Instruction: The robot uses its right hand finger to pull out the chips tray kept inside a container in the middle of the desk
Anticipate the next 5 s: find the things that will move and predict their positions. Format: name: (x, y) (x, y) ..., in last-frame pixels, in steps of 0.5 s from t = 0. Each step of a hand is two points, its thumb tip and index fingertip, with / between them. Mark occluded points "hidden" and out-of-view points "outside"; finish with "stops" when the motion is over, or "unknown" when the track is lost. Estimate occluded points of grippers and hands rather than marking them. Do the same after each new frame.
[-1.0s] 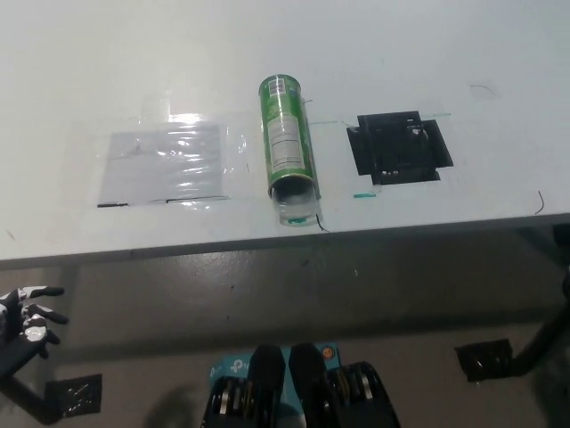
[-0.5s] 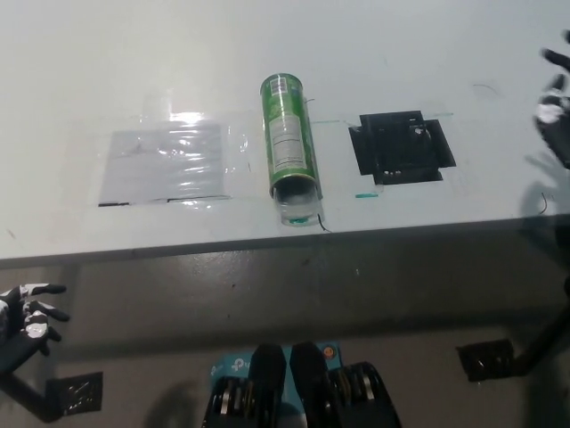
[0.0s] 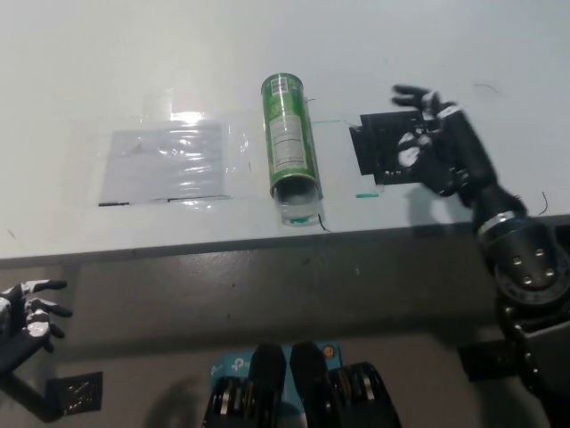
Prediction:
clear plastic chips tray: (292, 166) (292, 166) (292, 166) (292, 166) (293, 166) (293, 188) (293, 196) (295, 209) (298, 216) stops
left robot hand: (28, 303)/(67, 284) (21, 298)/(61, 280) (17, 285)/(57, 267) (12, 269)/(53, 251) (6, 254)/(47, 235) (6, 255)/(48, 238) (6, 257)/(48, 240) (6, 263)/(47, 246) (7, 276)/(48, 259) (10, 287)/(51, 270) (11, 295)/(52, 277)
right robot hand: (411, 133)/(393, 88) (346, 160)/(323, 135) (318, 186)/(299, 165) (309, 200)/(308, 179) (316, 226)/(297, 205) (320, 259)/(294, 235) (318, 268)/(295, 247) (322, 280)/(296, 260) (325, 288)/(303, 253) (340, 256)/(320, 210) (388, 255)/(368, 204)

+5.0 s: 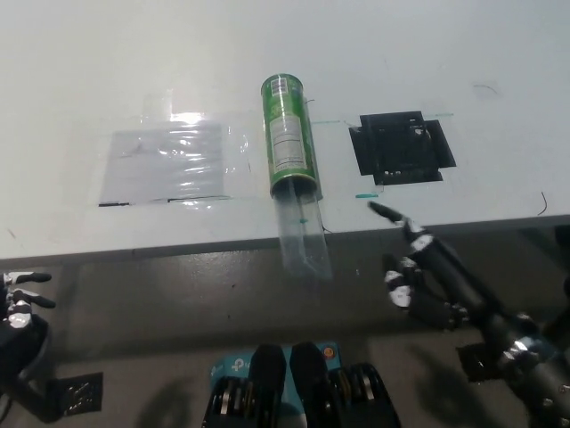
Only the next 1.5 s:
left robot hand: (11, 295)/(52, 277) (12, 302)/(53, 283) (19, 304)/(59, 284) (26, 306)/(65, 287)
right robot hand: (388, 255)/(368, 204) (519, 257)/(517, 199) (552, 291)/(568, 241) (554, 271)/(568, 230)

